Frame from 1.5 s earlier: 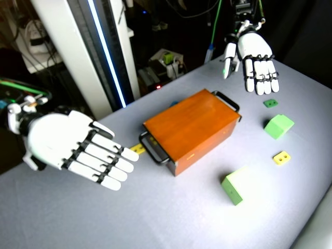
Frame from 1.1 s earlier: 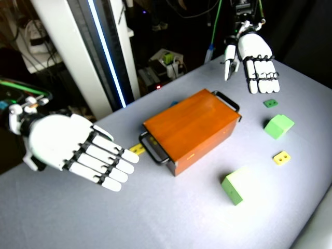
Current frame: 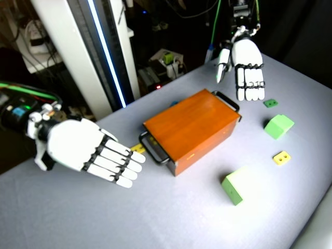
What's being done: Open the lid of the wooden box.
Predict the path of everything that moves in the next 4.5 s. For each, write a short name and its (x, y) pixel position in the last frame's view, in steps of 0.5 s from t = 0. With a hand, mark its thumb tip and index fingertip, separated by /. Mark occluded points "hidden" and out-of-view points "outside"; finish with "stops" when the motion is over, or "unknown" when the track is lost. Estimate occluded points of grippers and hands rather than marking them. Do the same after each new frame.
wooden box with hinged lid: (191, 131) (191, 131) (191, 131) (192, 130) (195, 129) (198, 127) (205, 130) (216, 148) (217, 154) (217, 154)
left robot hand: (117, 141)/(144, 160) (123, 144)/(149, 163) (127, 143)/(154, 161) (129, 140)/(155, 157) (130, 137)/(156, 155) (131, 134)/(157, 153) (133, 134)/(160, 154) (138, 141)/(166, 161) (135, 134)/(162, 149) (129, 124)/(154, 137)
right robot hand: (218, 82)/(241, 99) (212, 85)/(232, 105) (209, 89)/(228, 106) (211, 90)/(229, 106) (215, 86)/(236, 104) (219, 82)/(243, 102) (227, 84)/(255, 100) (233, 92)/(263, 98) (233, 85)/(271, 85) (234, 78)/(278, 74)

